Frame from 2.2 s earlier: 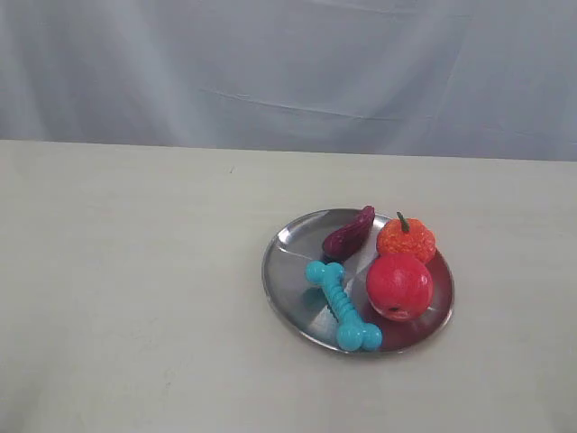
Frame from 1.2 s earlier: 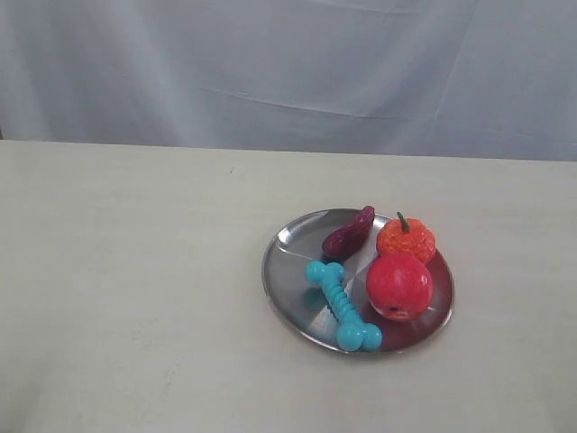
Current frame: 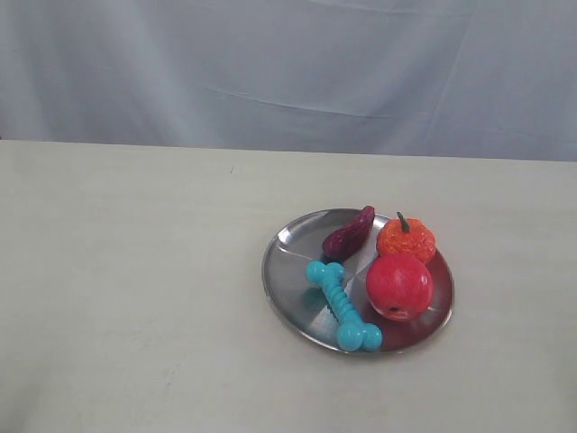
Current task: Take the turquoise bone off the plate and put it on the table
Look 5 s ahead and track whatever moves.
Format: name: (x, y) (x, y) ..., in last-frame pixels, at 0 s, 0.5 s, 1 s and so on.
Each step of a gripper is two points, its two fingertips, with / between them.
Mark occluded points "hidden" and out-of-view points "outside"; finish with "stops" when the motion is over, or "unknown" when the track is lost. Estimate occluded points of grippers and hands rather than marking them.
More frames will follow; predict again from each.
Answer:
robot's right gripper: outside outside (479, 144)/(479, 144) (360, 222)/(360, 222) (346, 266)/(346, 266) (335, 267)/(335, 267) (311, 276)/(351, 262) (311, 287)/(351, 273) (312, 299)/(351, 286) stops

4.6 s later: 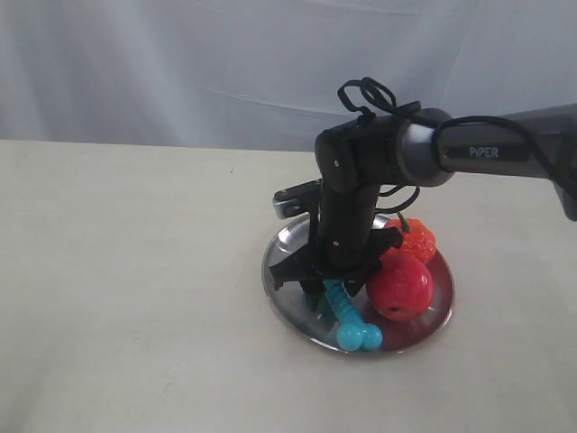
turquoise toy bone: (343, 305) (343, 305) (343, 305) (341, 305) (343, 288) (372, 246) (419, 197) (517, 237) (523, 261) (502, 275) (489, 284)
robot's right gripper: (311, 305)/(349, 291) (314, 302)/(352, 287) (313, 301)/(351, 287) (313, 300)/(351, 287) (325, 296)/(344, 288) (334, 227)/(357, 221) (383, 179)/(408, 175) (508, 213)/(535, 212) (508, 263)/(534, 263) (479, 271)/(502, 271) (477, 267)/(499, 267)

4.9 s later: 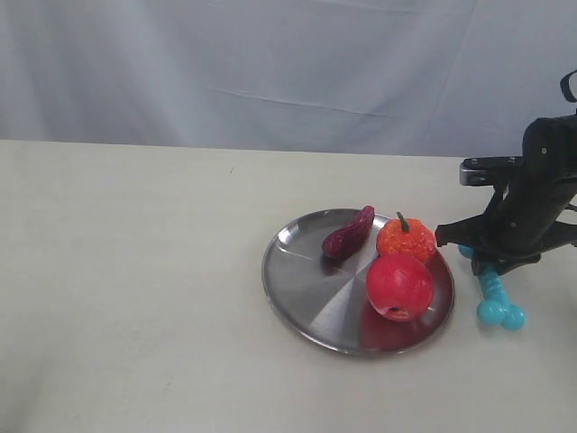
robot's right gripper: (476, 267)/(498, 267) (474, 278)/(496, 278) (474, 278)/(496, 278) (462, 265)/(514, 267) (528, 208)/outside (561, 267)/outside outside outside outside outside outside

